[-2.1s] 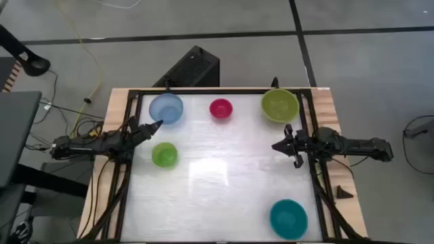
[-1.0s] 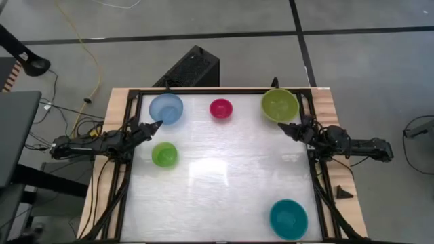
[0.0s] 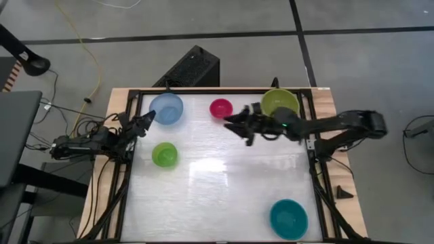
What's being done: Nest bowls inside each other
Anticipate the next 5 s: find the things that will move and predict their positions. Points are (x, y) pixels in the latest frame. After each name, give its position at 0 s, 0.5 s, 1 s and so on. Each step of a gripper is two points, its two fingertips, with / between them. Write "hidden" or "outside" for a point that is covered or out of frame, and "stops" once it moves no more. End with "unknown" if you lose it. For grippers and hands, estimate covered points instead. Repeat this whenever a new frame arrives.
light blue bowl: (166, 109) (166, 109) (166, 109) (166, 109) (166, 109) (170, 110) (186, 119) (193, 144) (197, 157) (200, 161) (201, 160)
robot's right gripper: (223, 123)/(222, 116) (191, 115)/(189, 109) (184, 116)/(183, 110) (164, 121)/(164, 115) (169, 108)/(170, 106) (181, 112)/(181, 112) (191, 126)/(191, 126) (205, 151)/(205, 150) (208, 146)/(209, 145) (195, 165)/(195, 162) (198, 183)/(200, 173)

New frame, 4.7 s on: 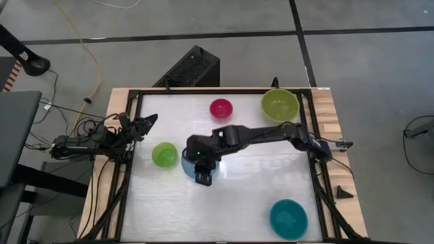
light blue bowl: (201, 163) (201, 158) (199, 149) (205, 130) (251, 112) (281, 103) (289, 97) (286, 99) (287, 103) stops
robot's right gripper: (195, 173)/(196, 168) (200, 185)/(202, 176) (202, 171)/(202, 171) (196, 145)/(197, 144) (245, 128)/(245, 127) (271, 114)/(272, 114) (275, 105)/(276, 105) (270, 107)/(270, 106) (273, 113)/(274, 113) (271, 105)/(278, 101) (279, 108)/(279, 108)

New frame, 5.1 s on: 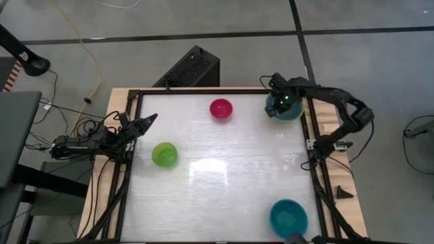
light blue bowl: (284, 104) (266, 120) (245, 136) (234, 144) stops
large olive green bowl: (284, 105) (266, 121) (245, 136) (234, 144) stops
teal bowl: (289, 220) (289, 220) (289, 220) (289, 220) (289, 220) (288, 220) (287, 221) (277, 226) (254, 214) (241, 190) (236, 166)
robot's left gripper: (157, 114)/(156, 115) (157, 114)/(156, 115) (157, 115)/(156, 115) (158, 115)/(157, 116) (160, 119)/(159, 120) (162, 121)/(161, 122) stops
robot's right gripper: (277, 112)/(278, 111) (260, 127)/(260, 127) (229, 150)/(229, 150) (230, 158)/(232, 157) (244, 172)/(248, 167) (286, 195)/(292, 190) (298, 212)/(304, 206) (288, 224)/(292, 220) (261, 208)/(262, 207) (244, 180)/(245, 180) (244, 154)/(244, 153)

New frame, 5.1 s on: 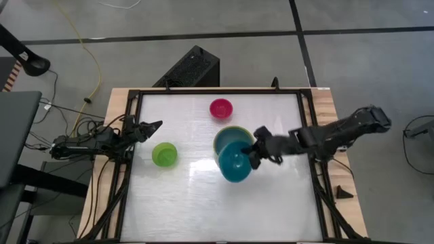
teal bowl: (235, 161) (239, 142) (236, 145) (234, 146) stops
small lime green bowl: (165, 155) (165, 155) (165, 155) (165, 155) (165, 155) (165, 155) (165, 155) (165, 155) (165, 155) (178, 150) (190, 145)
robot's left gripper: (162, 122)/(161, 123) (162, 121)/(161, 122) (161, 120)/(160, 120) (161, 120)/(160, 120) (161, 120)/(160, 120) (166, 130)/(165, 131) (166, 132)/(165, 133) (168, 157)/(168, 160) (169, 158)/(171, 163) (169, 164)/(171, 168) (185, 164)/(185, 164)
robot's right gripper: (242, 151)/(243, 150) (242, 134)/(242, 134) (240, 137)/(240, 136) (237, 137)/(237, 137) (236, 136)/(240, 131) (219, 132)/(223, 124) (201, 124)/(202, 119) (197, 132)/(198, 128) (200, 134)/(200, 129) (204, 135)/(203, 131) (229, 121)/(229, 115)

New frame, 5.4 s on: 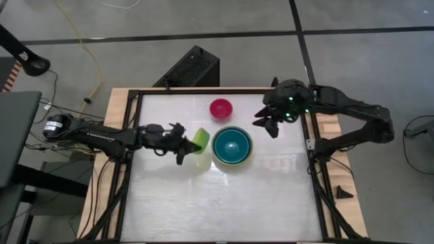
small lime green bowl: (201, 141) (216, 137) (227, 136) (231, 141) stops
robot's left gripper: (201, 148)/(201, 148) (217, 146)/(217, 146) (230, 148)/(230, 148) (233, 153)/(233, 153) (237, 152)/(237, 153) (233, 148)/(235, 156) (238, 125)/(241, 134) (228, 114)/(231, 121) (217, 106)/(219, 115) (216, 116)/(218, 124) (218, 120)/(218, 121)
robot's right gripper: (253, 124)/(255, 116) (262, 125)/(265, 117) (286, 114)/(293, 109) (292, 123)/(298, 119) (285, 132)/(288, 129) (284, 134)/(287, 131) stops

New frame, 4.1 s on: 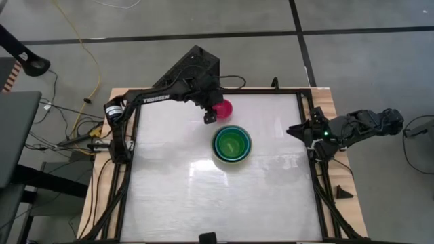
small pink bowl: (221, 108) (221, 105) (221, 101) (220, 98) (231, 121) (229, 131) (226, 140) stops
robot's left gripper: (217, 105)/(219, 114) (216, 116)/(218, 124) (218, 120)/(218, 121) (222, 106)/(222, 106) (227, 125)/(227, 125) (231, 149)/(231, 149) (228, 149)/(229, 150) (235, 143)/(236, 151) (211, 111)/(214, 119) (180, 119)/(182, 123) (171, 120)/(172, 123)
robot's right gripper: (284, 132)/(287, 128) (283, 132)/(286, 129) (282, 134)/(285, 131) (282, 134)/(285, 131) (282, 133)/(285, 130) (282, 133)/(285, 130) (282, 139)/(284, 135) (281, 139)/(283, 134) (277, 138)/(277, 132) (265, 142)/(265, 137) (247, 137)/(247, 135)

